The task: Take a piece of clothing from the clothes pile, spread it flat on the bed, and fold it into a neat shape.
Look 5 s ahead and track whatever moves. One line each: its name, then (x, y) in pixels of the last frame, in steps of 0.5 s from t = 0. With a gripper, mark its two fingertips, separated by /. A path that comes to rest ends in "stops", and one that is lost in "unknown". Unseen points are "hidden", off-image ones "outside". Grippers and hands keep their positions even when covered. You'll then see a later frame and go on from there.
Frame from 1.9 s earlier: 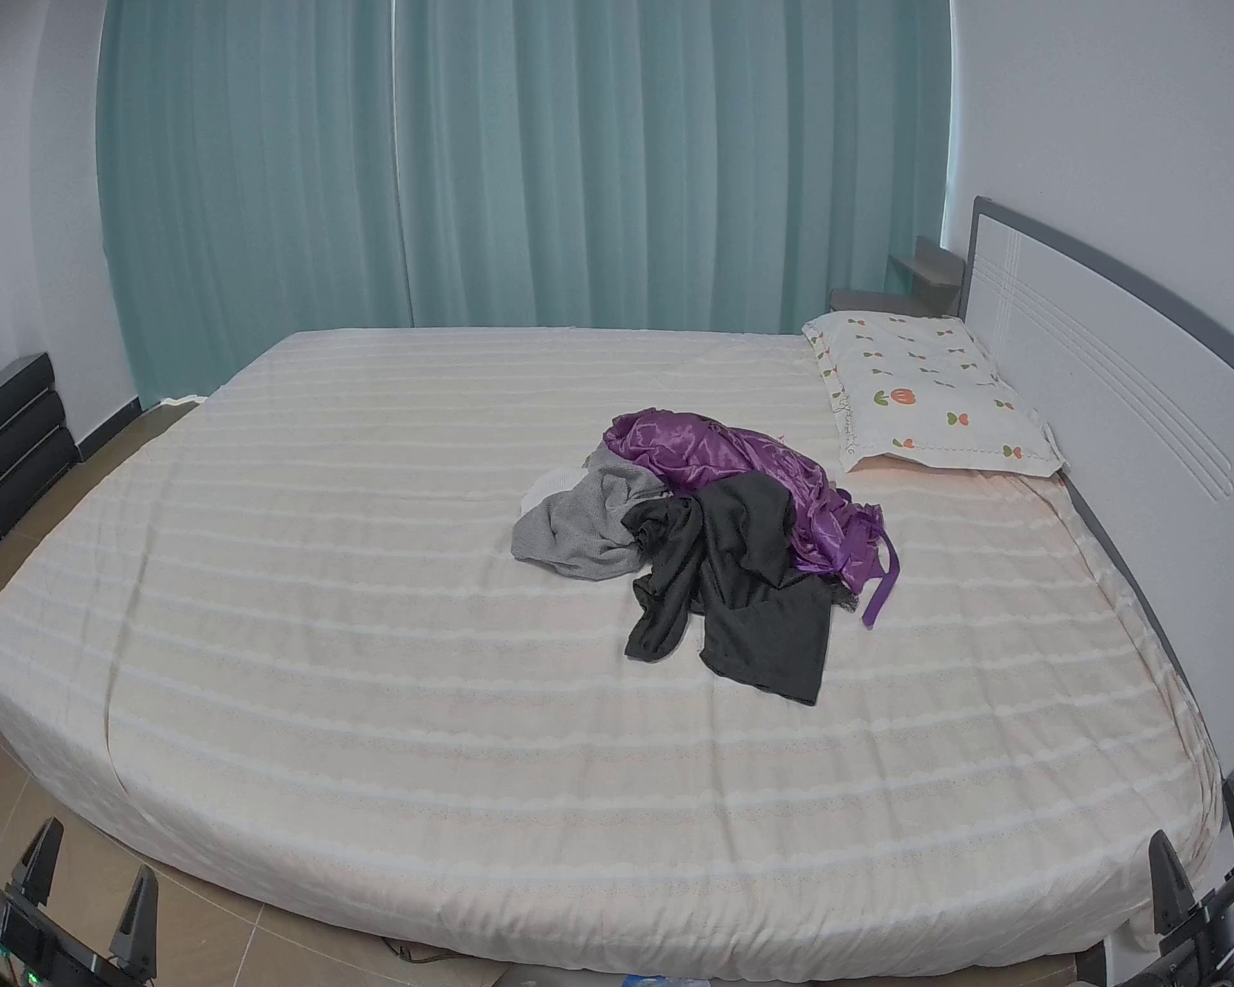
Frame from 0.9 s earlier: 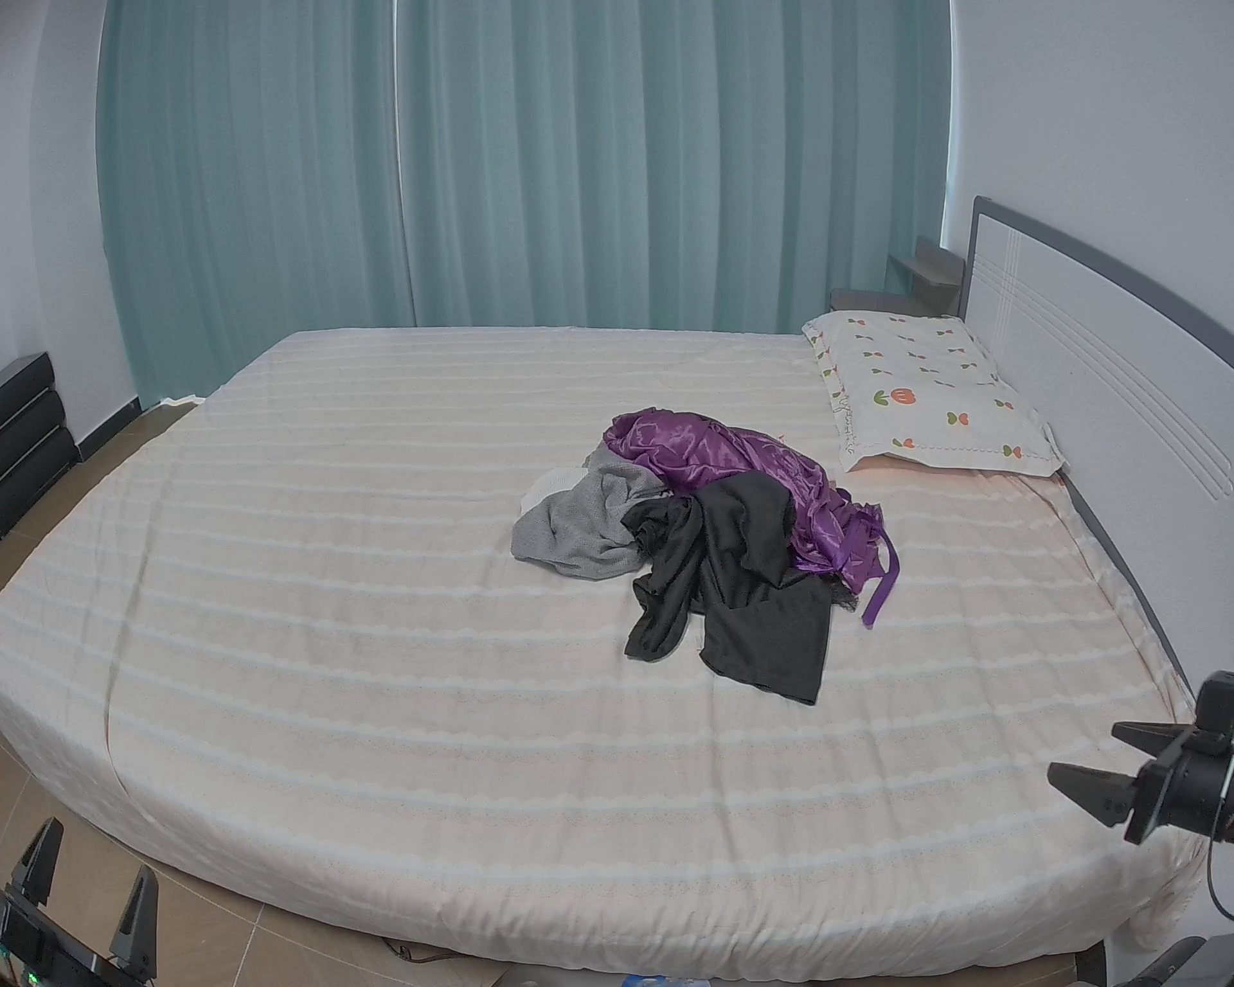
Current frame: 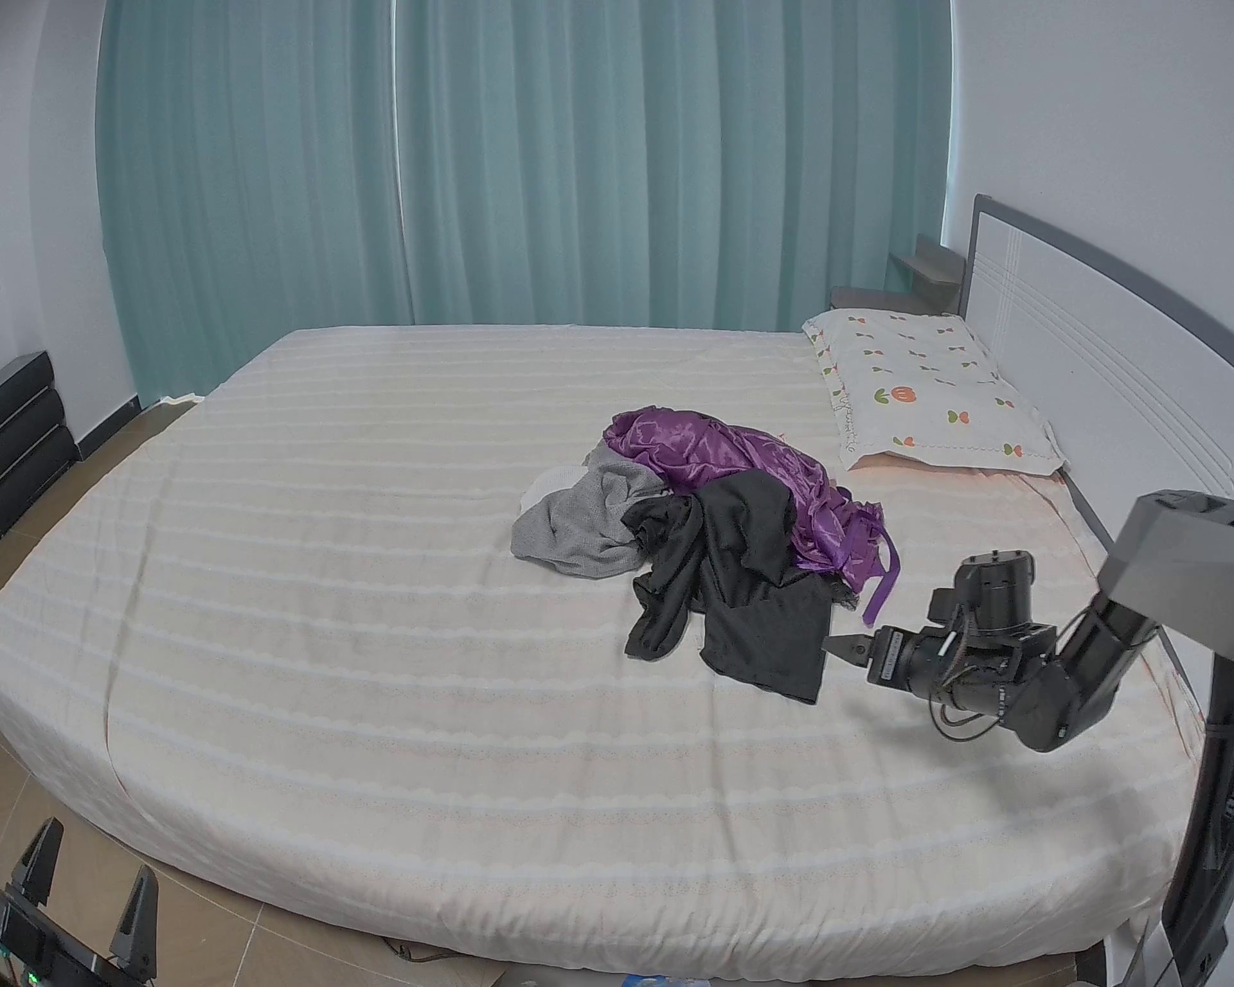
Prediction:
black T-shirt: (733, 582) (733, 582) (733, 582) (733, 578) (731, 572) (728, 579) (753, 597) (784, 608) (785, 620) stops
robot's left gripper: (59, 821)/(146, 868) (59, 821)/(146, 868) (59, 821)/(146, 868) (59, 821)/(146, 868) (59, 821)/(146, 868) (59, 821)/(146, 868) (59, 821)/(146, 868) (59, 820)/(150, 872) (58, 818)/(151, 872) (19, 756)/(91, 802) (171, 746)/(261, 792)
robot's right gripper: (830, 644)/(896, 662) (779, 658)/(841, 676) (752, 661)/(816, 678) (772, 674)/(784, 677) (782, 654)/(786, 656) (794, 621)/(798, 623) (818, 538)/(821, 541) (862, 476)/(864, 479) (878, 463)/(879, 467) (865, 487)/(867, 490) (860, 462)/(863, 466)

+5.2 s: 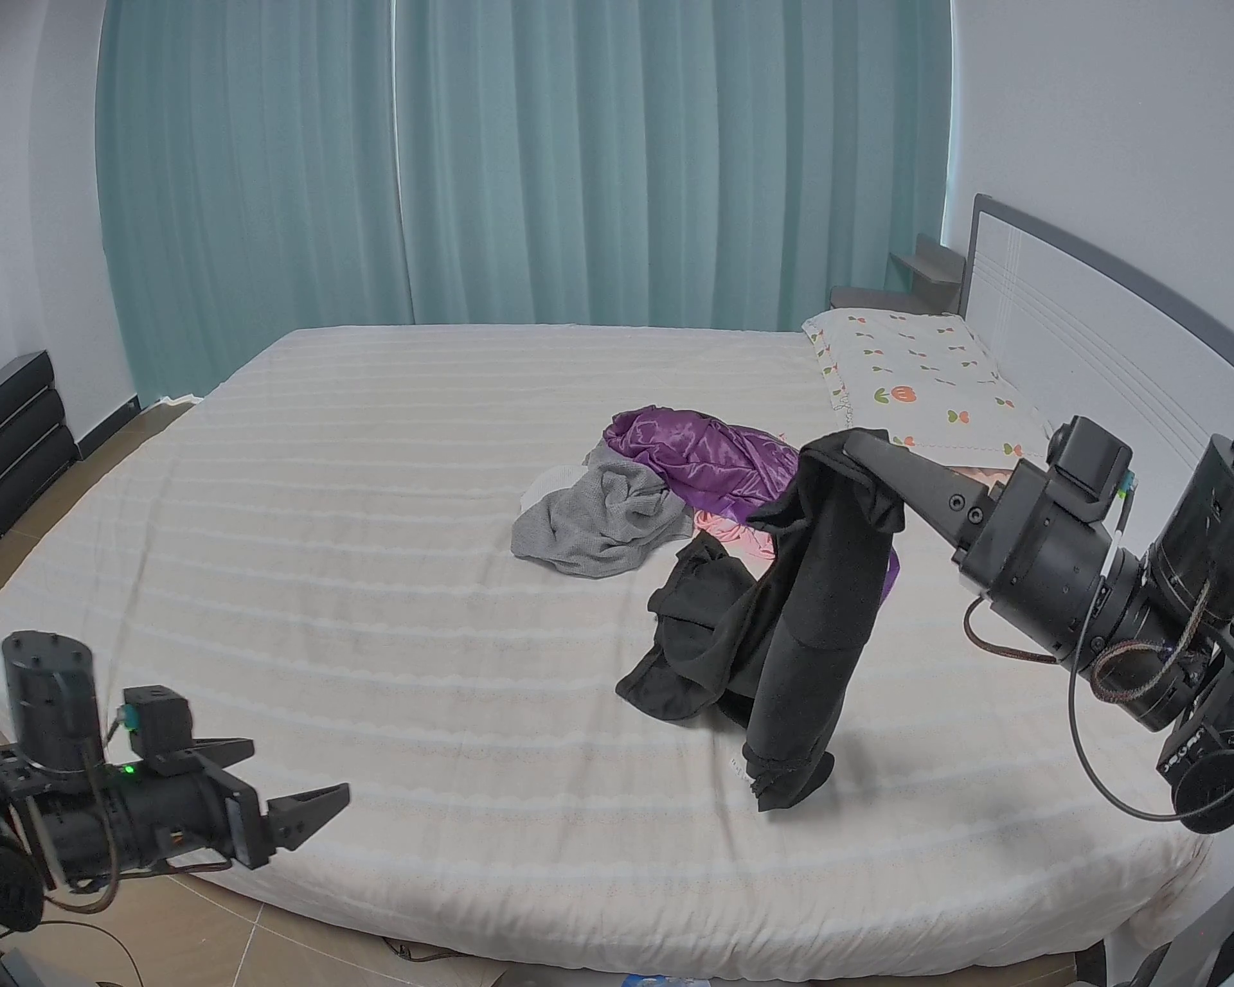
black T-shirt: (779, 621) (774, 607) (770, 593) (773, 584) (786, 587) (786, 593) (759, 614) (723, 648) (687, 682) (669, 687) (666, 676)
robot's left gripper: (249, 745)/(342, 788) (466, 764)/(561, 790) (563, 736)/(652, 757) (603, 692)/(687, 709) (636, 671)/(640, 671) (574, 643)/(579, 642) (427, 425)/(433, 421) (433, 544)/(439, 540) (451, 672)/(456, 669) (449, 691)/(454, 689) (448, 680)/(453, 677)
robot's right gripper: (856, 445)/(858, 448) (844, 397)/(847, 401) (816, 394)/(818, 398) (823, 391)/(826, 394) (853, 383)/(856, 386) (892, 391)/(895, 395) (943, 256)/(946, 260) (892, 494)/(895, 498) (867, 593)/(870, 596) (863, 605)/(866, 608) (866, 606)/(869, 609)

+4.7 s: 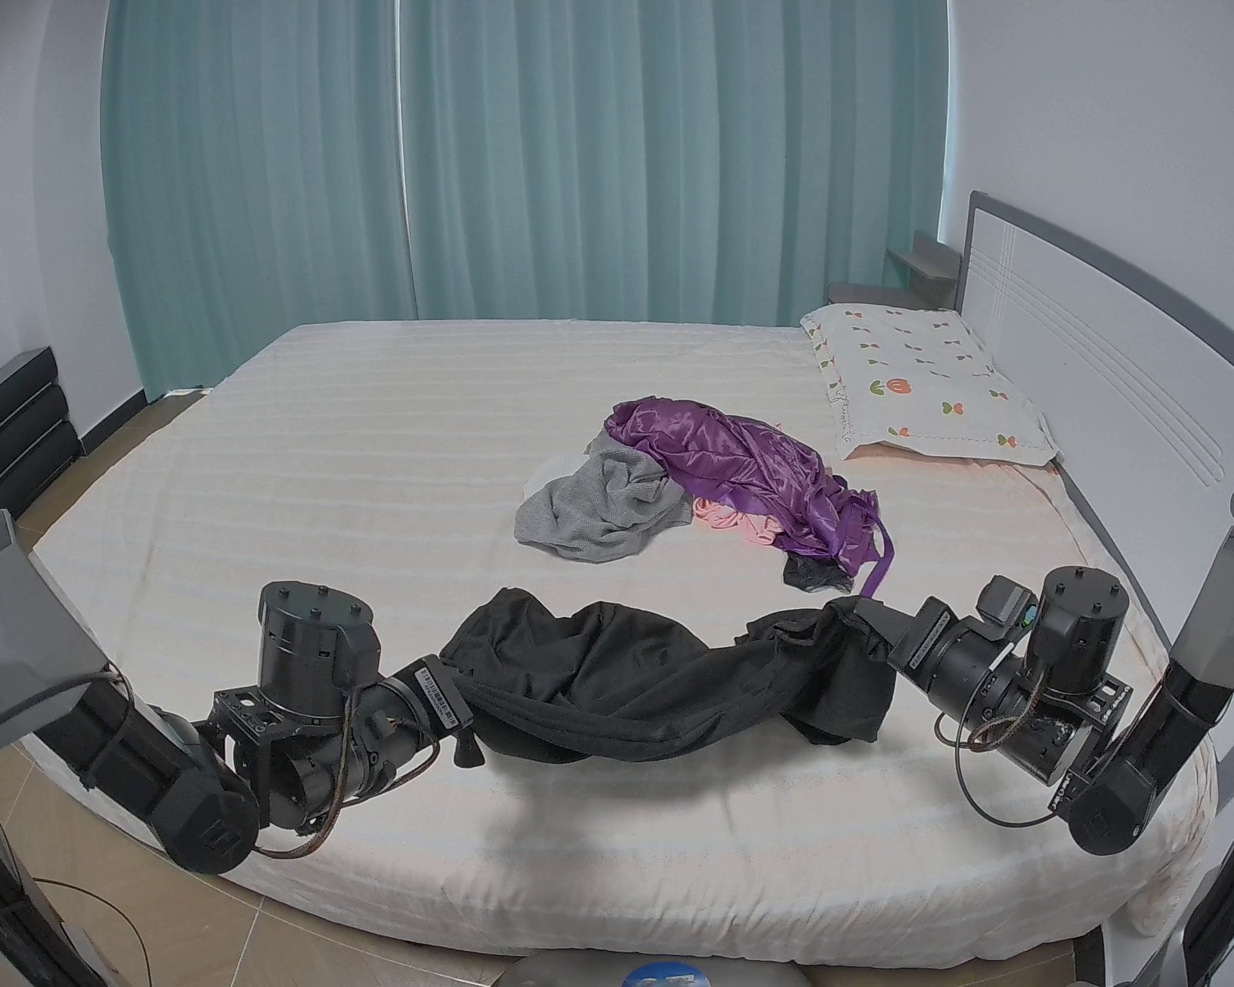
black T-shirt: (667, 681) (665, 673) (697, 670) (726, 669) (740, 680) (750, 690) (753, 691) (753, 675) (751, 655) (739, 623) (698, 537)
robot's left gripper: (448, 687)/(453, 684) (446, 676)/(451, 672) (442, 670)/(447, 666) (440, 666)/(445, 663) (441, 667)/(446, 664) (441, 668)/(446, 664) (441, 667)/(445, 663) (434, 676)/(439, 673) (421, 653)/(426, 649) (368, 563)/(374, 559) (353, 331)/(358, 325)
robot's right gripper: (863, 608)/(867, 611) (867, 605)/(870, 608) (882, 588)/(885, 591) (889, 579)/(892, 582) (889, 579)/(892, 583) (890, 584)/(893, 587) (893, 575)/(896, 578) (897, 588)/(900, 592) (929, 565)/(931, 569) (1030, 446)/(1032, 450) (1071, 237)/(1074, 243)

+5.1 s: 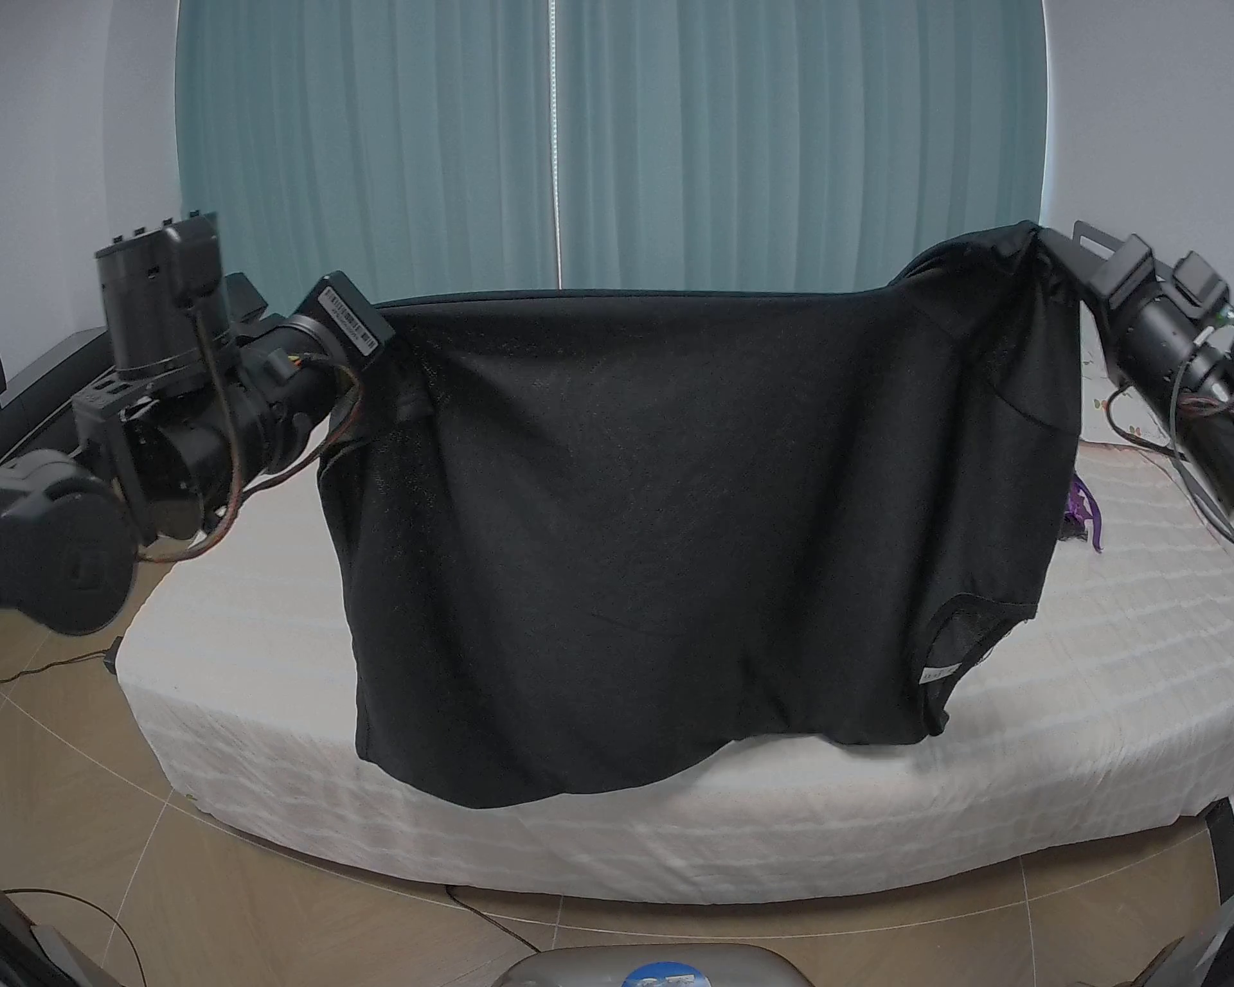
black T-shirt: (690, 520) (692, 603) (678, 684) (670, 706) (663, 714) (657, 723) (657, 725) (657, 725) (658, 711) (659, 694) (640, 695)
robot's left gripper: (370, 327)/(375, 321) (439, 411)/(444, 407) (477, 524)/(481, 521) (460, 595)/(523, 551) (434, 593)/(494, 547) (412, 523)/(464, 468) (407, 615)/(465, 568) (372, 694)/(432, 637) (368, 763)/(420, 695) (369, 774)/(417, 704) (372, 775)/(420, 704)
robot's right gripper: (1043, 243)/(1045, 249) (934, 320)/(938, 324) (878, 450)/(881, 453) (831, 523)/(880, 558) (861, 495)/(911, 538) (865, 543)/(909, 591) (868, 563)/(908, 614) (881, 620)/(920, 674) (896, 683)/(933, 737) (899, 700)/(936, 754) (897, 701)/(935, 755)

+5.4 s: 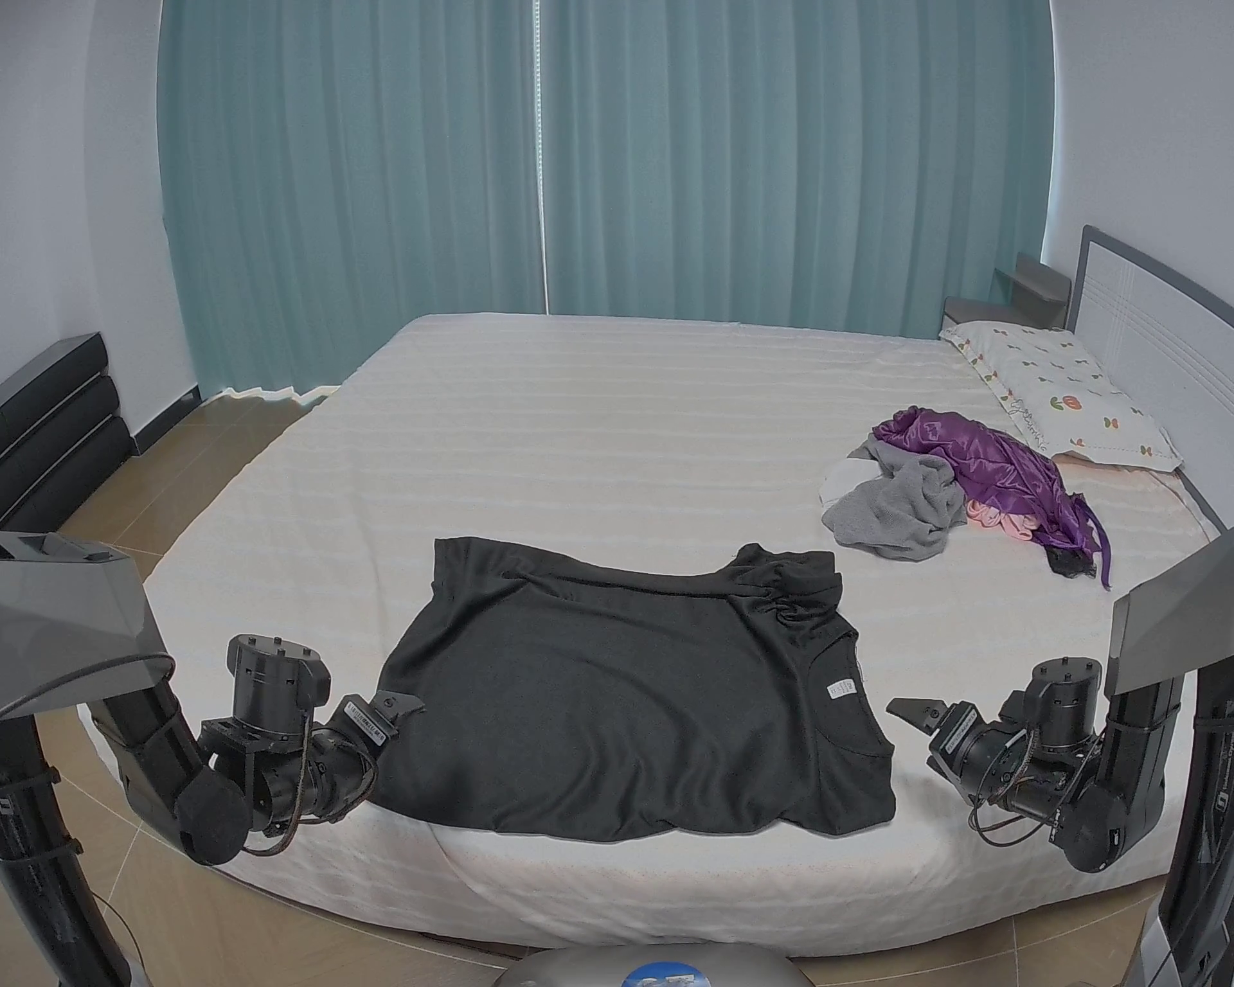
black T-shirt: (625, 696) (627, 665) (627, 661) (625, 659) (621, 660) (619, 661) (619, 661) (619, 661) (619, 661) (618, 660) (608, 651)
robot's left gripper: (369, 775)/(417, 704) (345, 778)/(398, 716) (326, 747)/(382, 693) (343, 732)/(356, 720) (316, 749)/(319, 746) (302, 739)/(305, 736) (307, 740)/(310, 737) (311, 741)/(314, 738) (312, 742)/(315, 739) (313, 741)/(316, 739) (314, 732)/(317, 729)
robot's right gripper: (893, 707)/(932, 760) (890, 712)/(929, 764) (888, 709)/(927, 761) (886, 710)/(926, 762) (877, 722)/(922, 765) (849, 719)/(890, 748) (867, 692)/(870, 694) (859, 657)/(870, 664) (842, 713)/(900, 740) (853, 725)/(862, 728) (845, 632)/(849, 634)

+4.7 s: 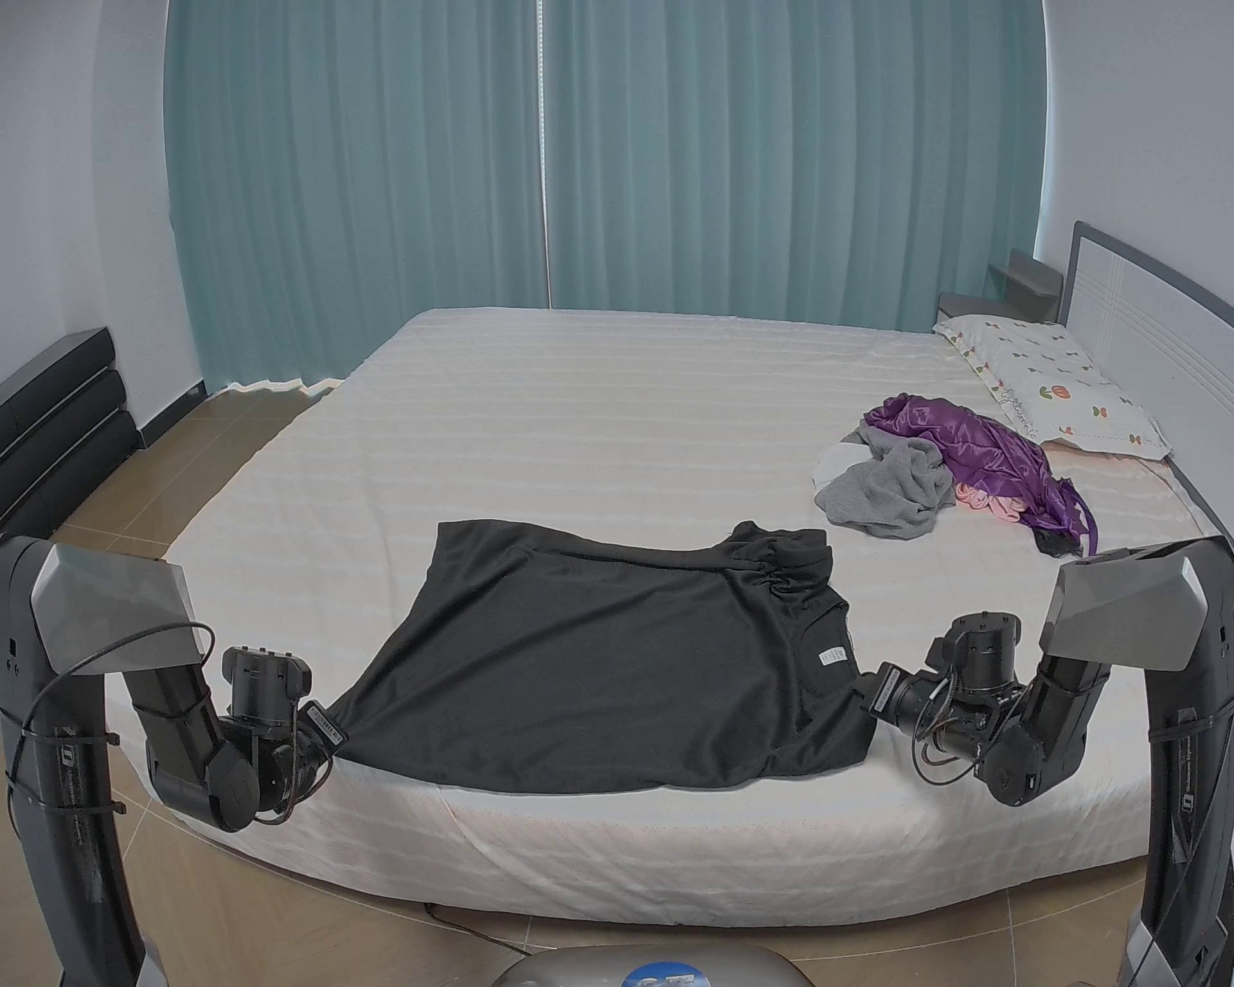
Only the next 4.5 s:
black T-shirt: (617, 659) (602, 646) (600, 638) (602, 638) (602, 638) (602, 638) (602, 638) (607, 644) (613, 652) (611, 663)
robot's left gripper: (313, 739)/(316, 736) (314, 731)/(317, 728) (316, 734)/(319, 731) (317, 736)/(319, 733) (316, 737)/(319, 734) (317, 738)/(320, 735) (316, 738)/(319, 735) (312, 737)/(315, 734) (296, 734)/(299, 732) (285, 750)/(289, 749)
robot's right gripper: (858, 685)/(862, 687) (837, 597)/(840, 599) (818, 581)/(830, 588) (808, 594)/(864, 627) (798, 678)/(858, 706) (775, 678)/(836, 704) (803, 699)/(807, 700) (836, 693)/(839, 695) (881, 711)/(884, 713) (903, 738)/(906, 740)

